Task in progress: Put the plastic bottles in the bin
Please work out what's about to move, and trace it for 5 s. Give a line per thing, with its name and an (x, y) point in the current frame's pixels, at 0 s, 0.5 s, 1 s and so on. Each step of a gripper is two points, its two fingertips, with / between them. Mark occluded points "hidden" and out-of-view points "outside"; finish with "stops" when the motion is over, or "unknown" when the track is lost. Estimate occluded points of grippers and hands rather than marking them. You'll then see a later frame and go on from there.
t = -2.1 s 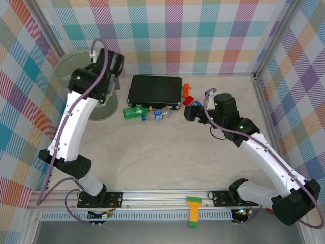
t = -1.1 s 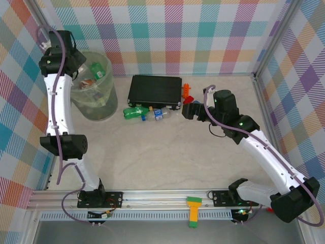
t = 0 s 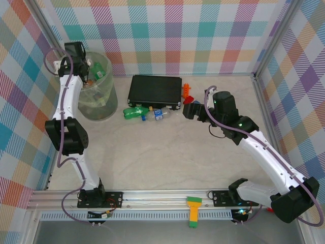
clear plastic bottle: (84, 66) (84, 70) (87, 75) hidden hidden (87, 75) stops
blue-label bottle with white cap: (197, 104) (197, 104) (197, 104) (197, 104) (197, 104) hidden hidden hidden hidden (197, 98) (186, 92)
robot's left gripper: (79, 69)/(77, 57) (78, 69)/(72, 48) (79, 66)/(74, 45) (84, 65)/(85, 44) (109, 72)/(122, 56) (132, 97)/(152, 93) (125, 112)/(145, 109) (126, 113)/(146, 111) (126, 115)/(145, 111) (129, 113)/(149, 110) (139, 105)/(156, 98)
robot's right gripper: (186, 108)/(202, 109) (186, 108)/(202, 110) (185, 109)/(202, 111) (184, 107)/(200, 110) (184, 103)/(201, 106) (183, 111)/(196, 117) (184, 111)/(194, 117) (185, 110)/(193, 116) (189, 110)/(194, 113) (191, 110)/(196, 113) (184, 106)/(189, 107)

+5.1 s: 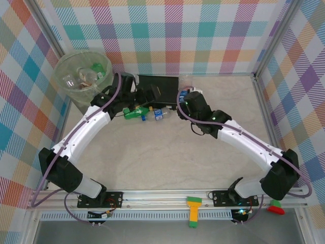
blue-label bottle with white cap: (184, 91) (168, 92) (161, 94) (156, 92) (144, 84) (122, 77) (92, 69) (79, 68) (88, 77) (89, 81) (89, 82)
robot's left gripper: (141, 102)/(157, 93) (150, 90)/(160, 81) (155, 93)/(163, 86) (158, 91)/(163, 86) (147, 84)/(153, 79) (105, 66)/(111, 58) (67, 57)/(77, 50) (72, 63)/(83, 59) (85, 78)/(96, 74) (77, 73)/(94, 67) (72, 69)/(81, 65)
robot's right gripper: (181, 107)/(187, 107) (165, 108)/(171, 107) (161, 110)/(166, 109) (156, 110)/(168, 107) (156, 106)/(175, 101) (161, 100)/(179, 94) (165, 95)/(183, 90) (165, 94)/(183, 90) (166, 96)/(185, 92) stops

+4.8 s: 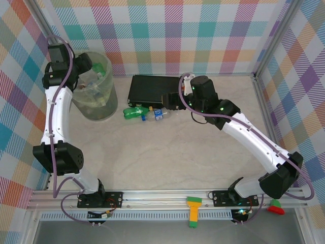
blue-label bottle with blue cap: (156, 114) (156, 114) (156, 114) (156, 114) (156, 114) (156, 114) (156, 115) (159, 113) (162, 110) (165, 107) (167, 104)
robot's left gripper: (71, 66)/(84, 60) (76, 78)/(84, 74) (69, 81)/(81, 76) (79, 74)/(97, 65) (105, 91)/(123, 84) (103, 98)/(122, 91) (105, 103)/(123, 97) (107, 103)/(125, 98) (126, 108)/(140, 106) (146, 114)/(156, 116) (155, 117)/(162, 119)
robot's right gripper: (165, 97)/(183, 93) (165, 97)/(183, 93) (165, 97)/(183, 93) (165, 99)/(183, 98) (168, 104)/(180, 111) (162, 110)/(170, 120) (158, 109)/(165, 119) (160, 109)/(165, 116) (164, 100)/(169, 106) (166, 101)/(173, 107) (168, 99)/(174, 105)

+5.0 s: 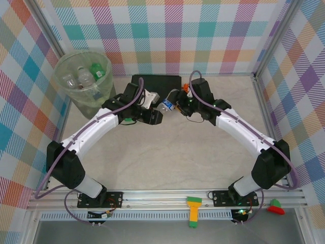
blue-label bottle with blue cap: (167, 104) (166, 102) (154, 88) (120, 66) (90, 55) (78, 50) (81, 52) (81, 54) (88, 58) (90, 63) (91, 64)
robot's left gripper: (156, 118)/(162, 119) (158, 118)/(161, 119) (149, 107)/(153, 108) (113, 85)/(118, 84) (96, 75)/(100, 72) (95, 61)/(96, 56) (98, 58)/(97, 54) (96, 59)/(95, 54) (95, 64)/(92, 47) (89, 60)/(88, 38) (96, 60)/(105, 40)
robot's right gripper: (169, 99)/(175, 105) (167, 98)/(179, 109) (177, 92)/(190, 103) (177, 88)/(190, 96) (180, 87)/(193, 95) (182, 86)/(195, 95) (183, 86)/(195, 93) (183, 85)/(195, 92) (183, 86)/(195, 93) (182, 88)/(194, 95) (180, 88)/(191, 96)

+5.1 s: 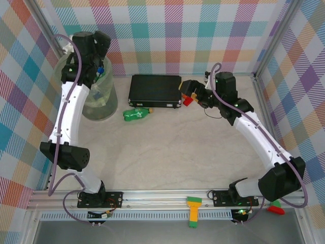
green bottle with yellow cap: (137, 114) (137, 114) (137, 114) (138, 116) (140, 118) (141, 118) (143, 111) (139, 91) (116, 71) (85, 61) (69, 63)
robot's left gripper: (94, 59)/(103, 39) (124, 87)/(141, 80) (131, 102)/(149, 104) (129, 108)/(145, 111) (133, 112)/(148, 117) (136, 118)/(148, 122) (138, 120)/(147, 123) (138, 100)/(147, 101) (119, 75)/(129, 73) (87, 73)/(95, 65) (64, 66)/(69, 55)
robot's right gripper: (180, 88)/(191, 96) (176, 90)/(188, 98) (179, 91)/(192, 99) (182, 92)/(195, 100) (182, 92)/(195, 100) (181, 92)/(195, 99) (179, 92)/(191, 99) (174, 92)/(187, 98) (170, 89)/(182, 93) stops

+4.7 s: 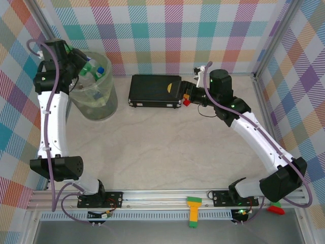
green bottle with yellow cap: (76, 59) (65, 65) (55, 62) (56, 56) (58, 53) (62, 56) (64, 57) (66, 58) (69, 61) (70, 64) (70, 67)
robot's left gripper: (73, 66)/(79, 57) (65, 72)/(67, 61) (61, 69)/(59, 58) (53, 61)/(56, 51) (59, 61)/(67, 54) (60, 64)/(68, 58) (58, 66)/(72, 55) (54, 56)/(62, 50) (68, 60)/(70, 58) (69, 70)/(72, 67) (55, 54)/(61, 48)

